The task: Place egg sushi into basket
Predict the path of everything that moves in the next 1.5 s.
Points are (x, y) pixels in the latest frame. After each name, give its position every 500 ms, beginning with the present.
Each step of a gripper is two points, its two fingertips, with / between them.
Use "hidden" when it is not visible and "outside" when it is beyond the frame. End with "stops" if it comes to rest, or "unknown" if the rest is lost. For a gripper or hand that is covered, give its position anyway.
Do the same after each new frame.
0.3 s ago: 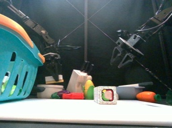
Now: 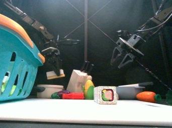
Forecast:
yellow and white egg sushi: (55, 74) (48, 54) hidden hidden
left gripper: (59, 76)/(56, 75) (51, 54)/(49, 54) outside outside

